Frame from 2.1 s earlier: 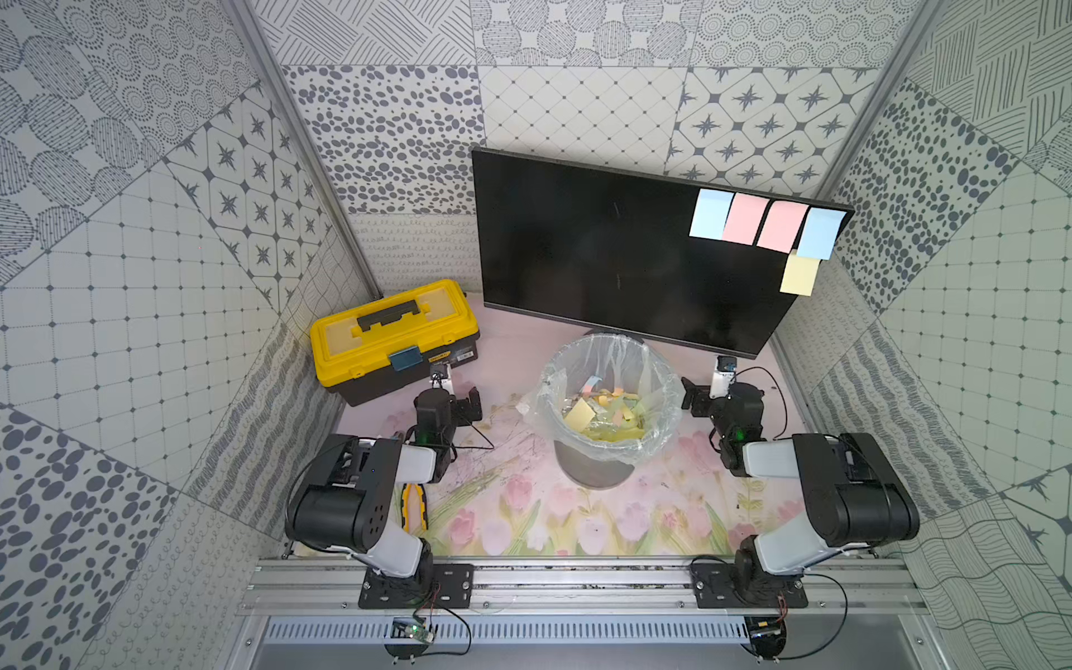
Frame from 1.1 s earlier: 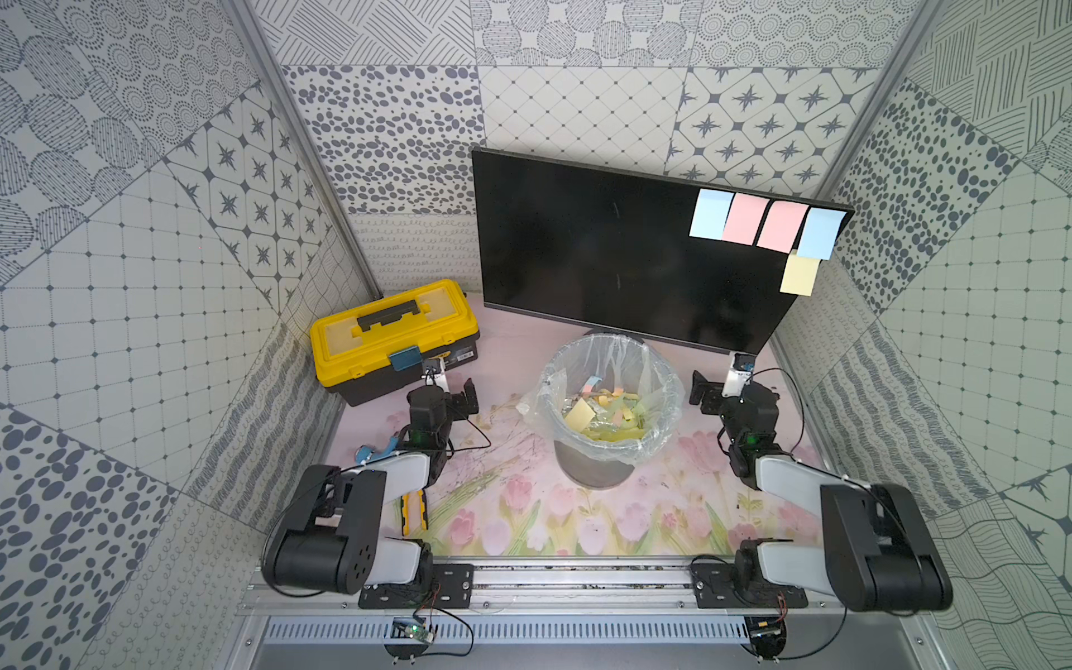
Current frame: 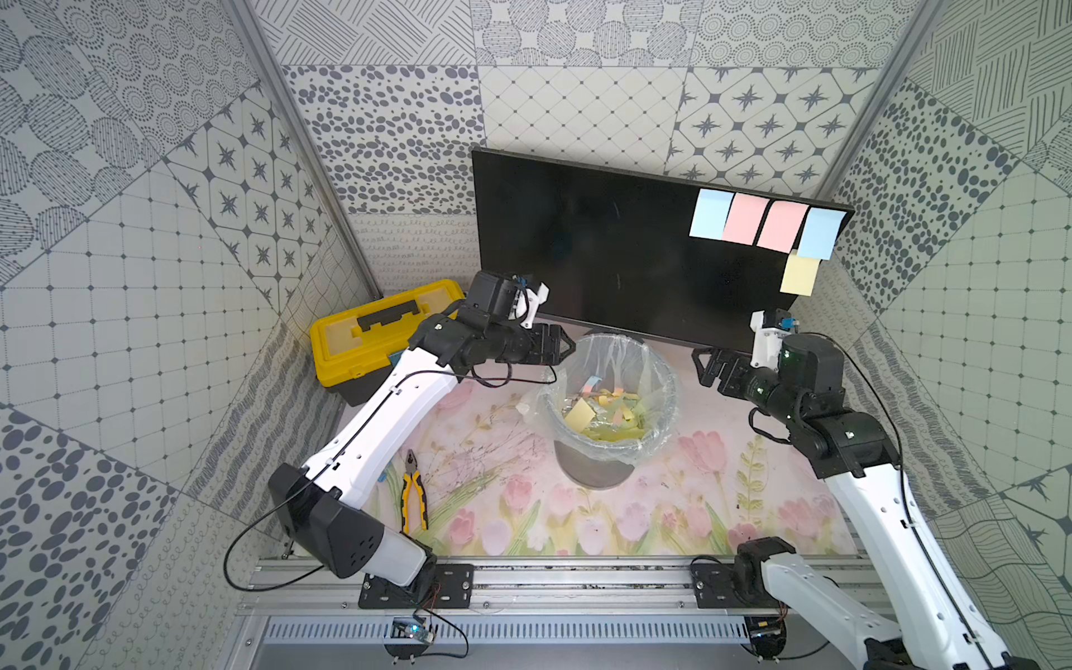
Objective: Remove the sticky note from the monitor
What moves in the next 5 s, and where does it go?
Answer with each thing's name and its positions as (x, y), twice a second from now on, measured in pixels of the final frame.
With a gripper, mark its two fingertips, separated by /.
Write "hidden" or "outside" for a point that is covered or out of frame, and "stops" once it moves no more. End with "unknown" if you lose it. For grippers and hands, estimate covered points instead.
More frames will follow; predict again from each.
bin with clear plastic liner: (605, 405) (606, 407) (600, 407) (573, 385) (566, 392) stops
robot's left gripper: (544, 347)/(573, 348) (560, 373)/(576, 376) (553, 370)/(557, 371) (523, 354)/(527, 354) (508, 344)/(537, 346) (471, 320)/(514, 314) (444, 313)/(481, 295) (447, 292)/(480, 272) stops
robot's right gripper: (694, 352)/(734, 363) (700, 352)/(739, 366) (698, 351)/(737, 364) (693, 347)/(731, 360) (702, 332)/(736, 349) (767, 295)/(790, 322) (844, 276)/(848, 307) (854, 257)/(842, 282) (837, 244)/(829, 263) (827, 240)/(824, 247) (833, 243)/(833, 245)

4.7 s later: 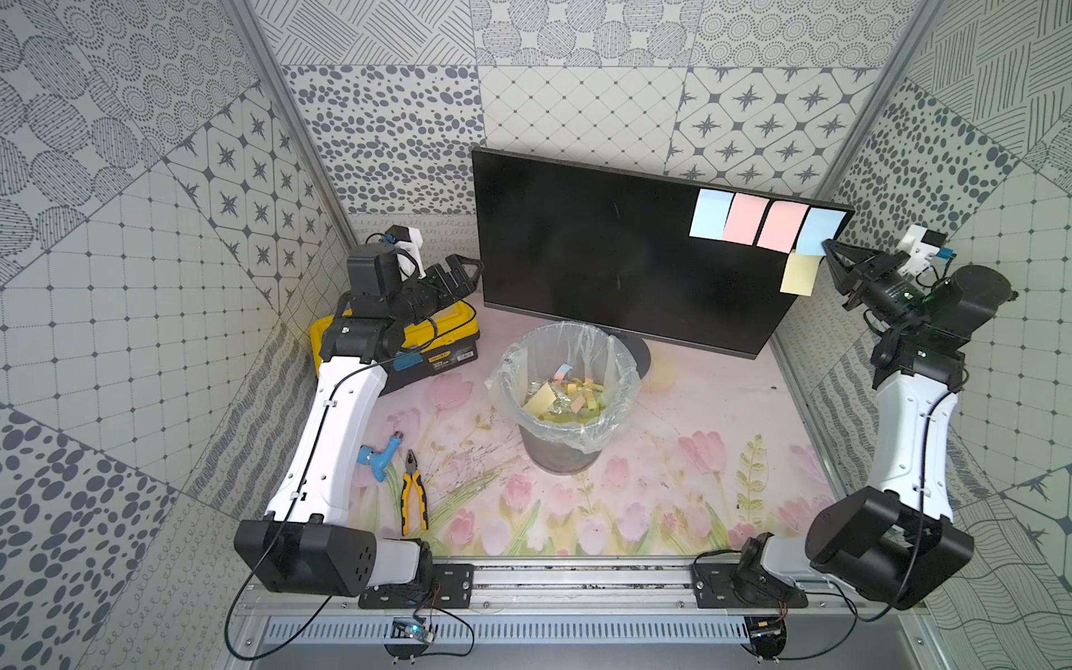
blue sticky note: (819, 233) (824, 240) (820, 235) (700, 263) (605, 324) (574, 365) hidden hidden (580, 387) stops
robot's left gripper: (449, 285)/(481, 265) (449, 284)/(481, 265) (449, 284)/(481, 266) (460, 304)/(491, 285) (463, 322)/(493, 302) (466, 326)/(494, 307) (467, 327)/(496, 307) (468, 328)/(497, 308) (476, 318)/(503, 301) (542, 281)/(572, 281) (602, 253)/(633, 264)
robot's right gripper: (826, 241)/(825, 243) (842, 245)/(841, 247) (854, 250)/(854, 251) (719, 254)/(721, 254) (604, 334)/(605, 333) (575, 369)/(577, 368) (562, 387)/(581, 371) (572, 379)/(602, 354) (591, 358)/(625, 333) (694, 319)/(736, 313) (800, 278)/(821, 294)

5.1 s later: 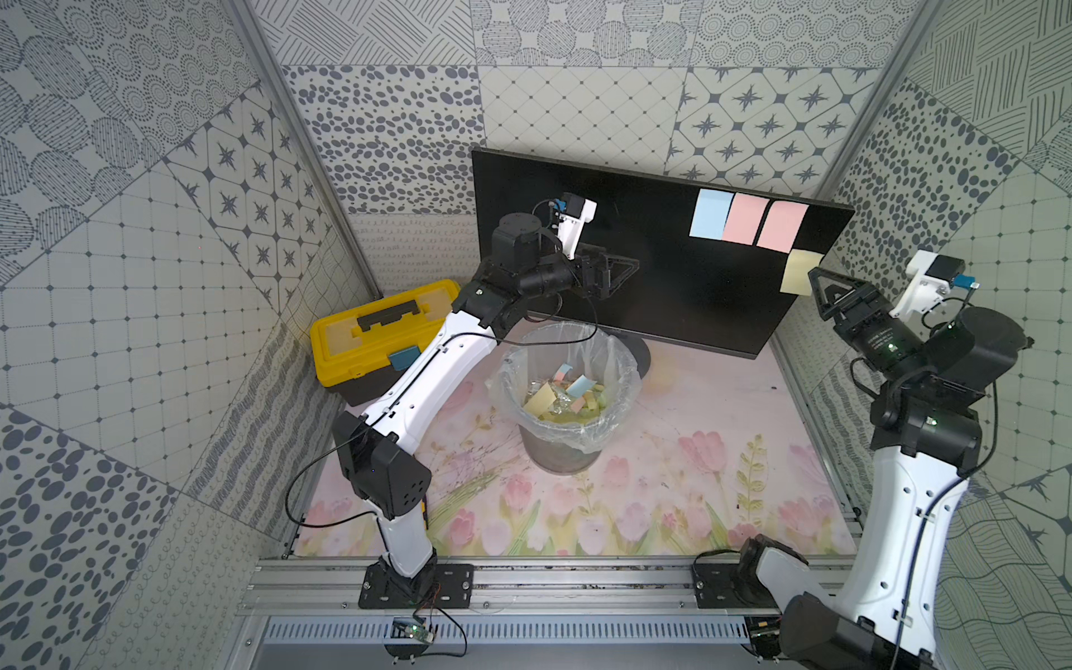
pink sticky note: (781, 226) (781, 226) (781, 226) (781, 226) (782, 225) (789, 232) (750, 238) (657, 275) (589, 335) (565, 382) (571, 387)
robot's left gripper: (607, 252)/(638, 264) (622, 248)/(654, 264) (630, 246)/(660, 262) (630, 246)/(661, 263) (630, 246)/(661, 263) (630, 245)/(661, 263) (616, 241)/(649, 263) (541, 257)/(582, 275) (475, 278)/(520, 280) stops
robot's right gripper: (812, 270)/(826, 287) (819, 246)/(815, 265) (798, 237)/(795, 254) (788, 233)/(786, 244) (789, 238)/(789, 239) (795, 244)/(795, 246) (780, 247)/(781, 248) (663, 283)/(665, 283) (589, 341)/(591, 340) (572, 382)/(575, 377) (570, 388)/(589, 361)

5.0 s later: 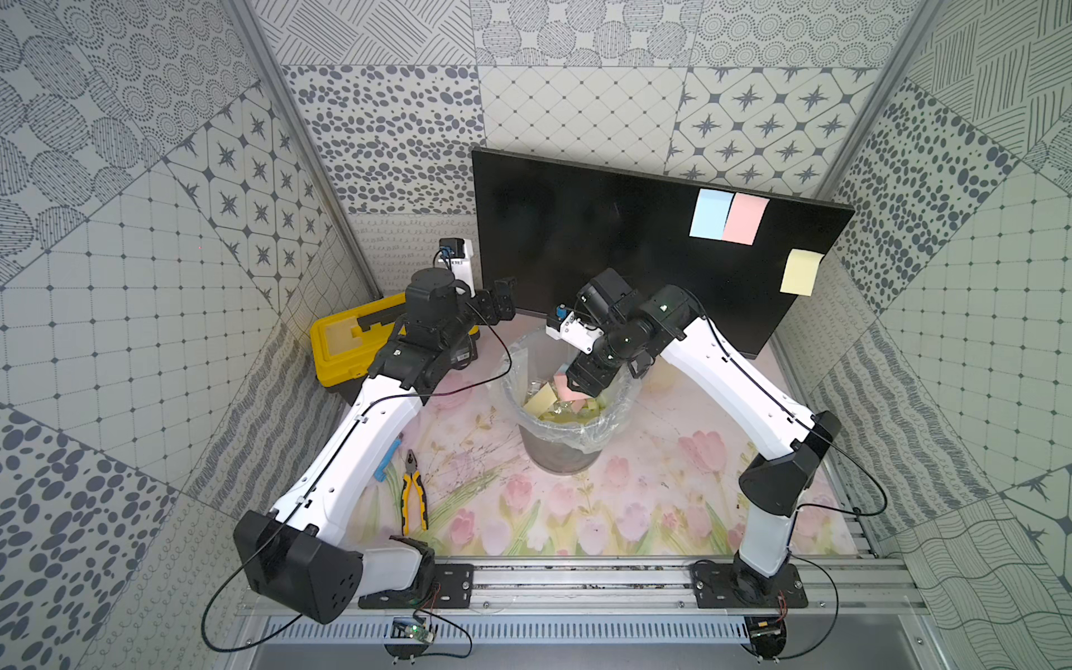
robot's left gripper: (468, 281)/(513, 281) (482, 280)/(525, 282) (534, 270)/(572, 283) (587, 248)/(621, 269) (613, 235)/(645, 255) (623, 237)/(653, 257) stops
robot's right gripper: (570, 387)/(590, 360) (583, 359)/(611, 326) (632, 316)/(676, 289) (739, 282)/(789, 281) (794, 248)/(802, 265) (773, 229)/(770, 247) (756, 218)/(756, 233) (752, 224)/(755, 238) (746, 224)/(748, 229) (749, 230)/(750, 231) (759, 246)/(760, 247)

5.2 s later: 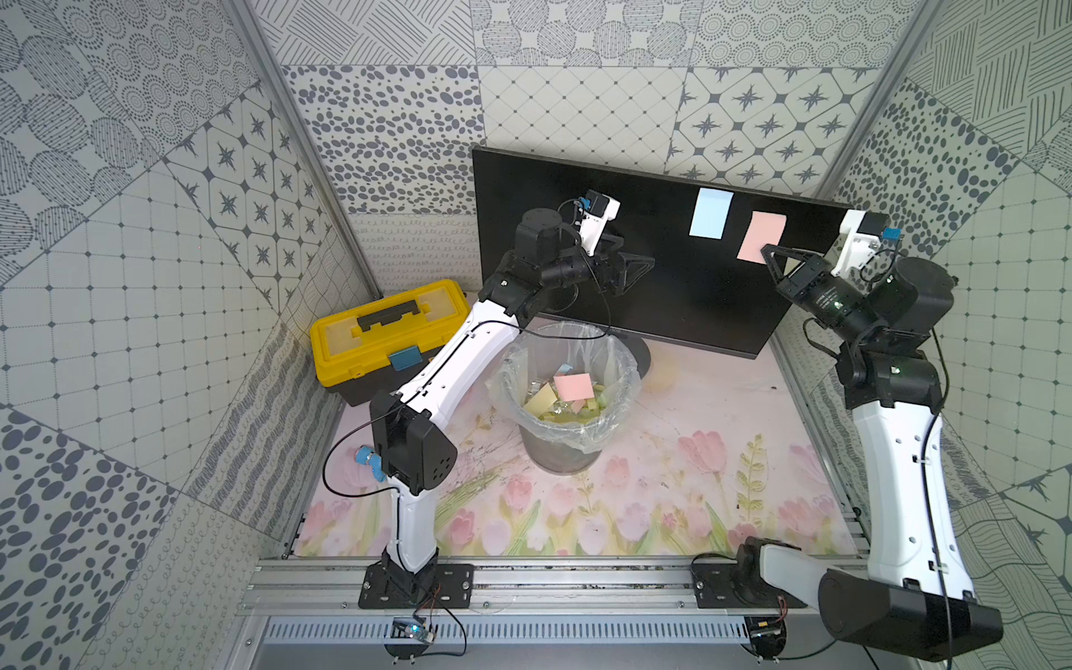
pink sticky note: (762, 238) (747, 259) (680, 286) (611, 315) (572, 353) (558, 384) stops
robot's left gripper: (623, 241)/(653, 262) (593, 237)/(627, 262) (522, 252)/(564, 266) (480, 265)/(526, 267) (461, 278)/(507, 273) (457, 281)/(503, 275) (458, 280)/(504, 273) (462, 272)/(508, 267) (486, 266)/(529, 265) (514, 249)/(553, 250) (570, 238)/(605, 243)
robot's right gripper: (766, 248)/(767, 248) (763, 268)/(765, 269) (682, 298)/(684, 297) (616, 321)/(618, 320) (577, 358)/(578, 356) (567, 386)/(568, 385) (566, 386)/(584, 361) (569, 373)/(596, 336) (616, 339)/(655, 309) (691, 314)/(738, 305) (762, 268)/(777, 284)

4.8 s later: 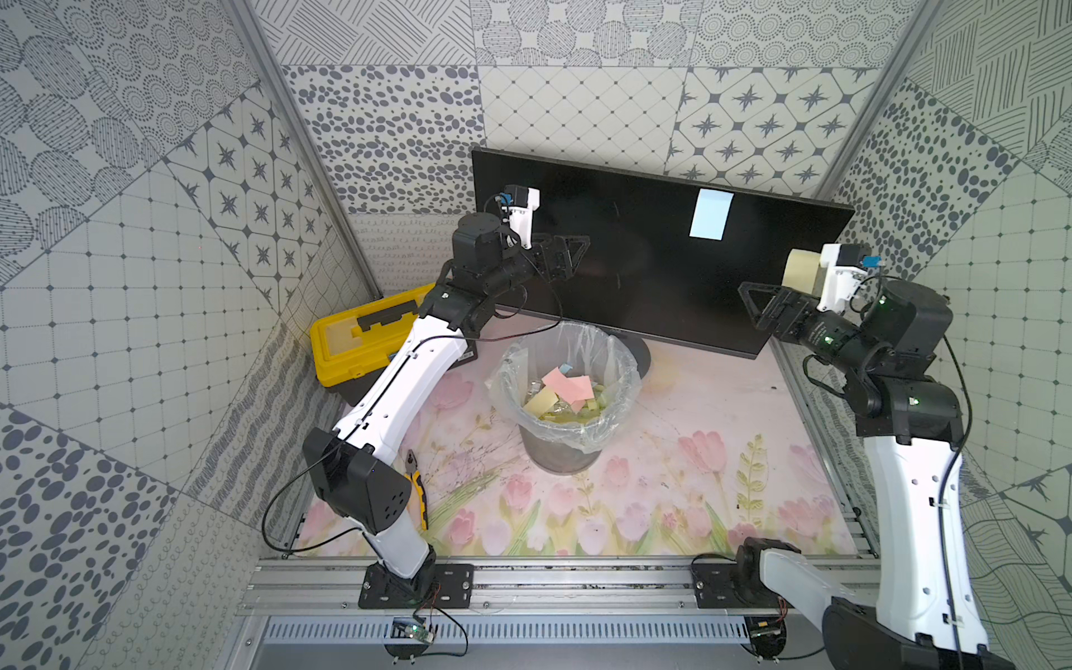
blue sticky note: (710, 213) (710, 213) (710, 213) (710, 213) (710, 213) (710, 213) (711, 220) (712, 231) (659, 256) (599, 295) (576, 342)
robot's left gripper: (552, 237)/(588, 241) (592, 252)/(625, 255) (601, 259)/(632, 260) (601, 259)/(632, 261) (601, 259)/(632, 261) (601, 259)/(632, 261) (600, 259)/(632, 261) (597, 256)/(630, 260) (549, 258)/(589, 268) (487, 288)/(529, 289) (497, 348)/(530, 348)
robot's right gripper: (742, 286)/(773, 295) (766, 248)/(768, 268) (731, 237)/(735, 250) (716, 223)/(722, 235) (716, 223)/(718, 228) (716, 225)/(716, 226) (717, 232)/(717, 232) (724, 243)/(724, 243) (672, 264)/(673, 264) (602, 306)/(603, 305) (586, 348)/(587, 347)

